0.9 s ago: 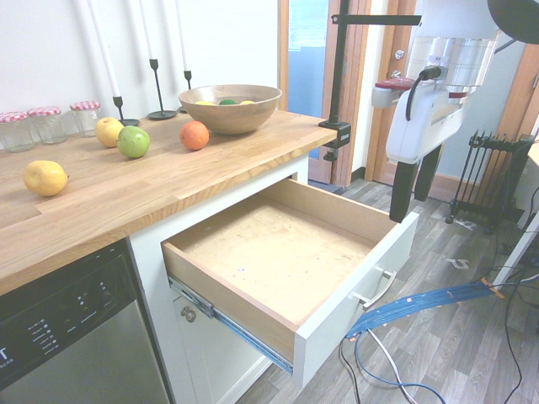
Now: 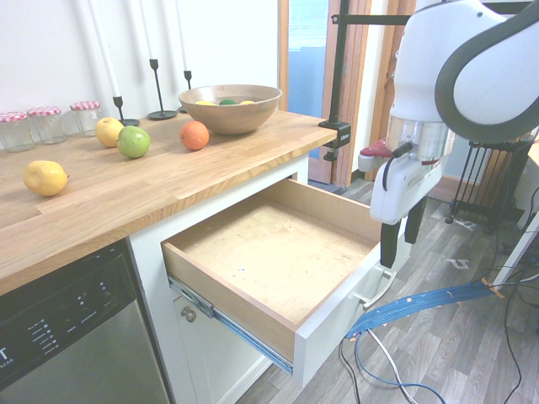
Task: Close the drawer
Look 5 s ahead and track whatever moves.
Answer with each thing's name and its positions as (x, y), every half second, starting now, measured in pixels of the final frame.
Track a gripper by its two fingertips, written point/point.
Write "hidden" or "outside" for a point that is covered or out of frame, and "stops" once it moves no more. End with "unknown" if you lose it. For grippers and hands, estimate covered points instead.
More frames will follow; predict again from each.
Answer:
white wooden drawer: (285, 268) (283, 266) (280, 265) (278, 264) (275, 262) (272, 261) (260, 254) (248, 247) (237, 240) (226, 234) (217, 229)
robot gripper: (387, 266)/(410, 242) (380, 291)/(402, 267) (373, 316)/(393, 292) (371, 313)/(387, 295) (369, 309)/(380, 298) (366, 305)/(373, 300) (346, 290)/(352, 286) (326, 274)/(331, 271) (306, 259)/(310, 257) (284, 253)/(288, 251) (268, 248)/(273, 246)

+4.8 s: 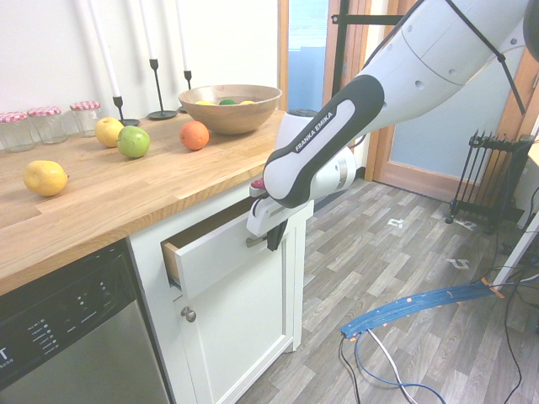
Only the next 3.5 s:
robot gripper: (271, 250)/(275, 247) (264, 245)/(269, 243) (270, 245)/(274, 243) (295, 253)/(299, 251) (323, 260)/(327, 258) (349, 259)/(357, 255) (348, 259)/(363, 247) (345, 264)/(364, 247)

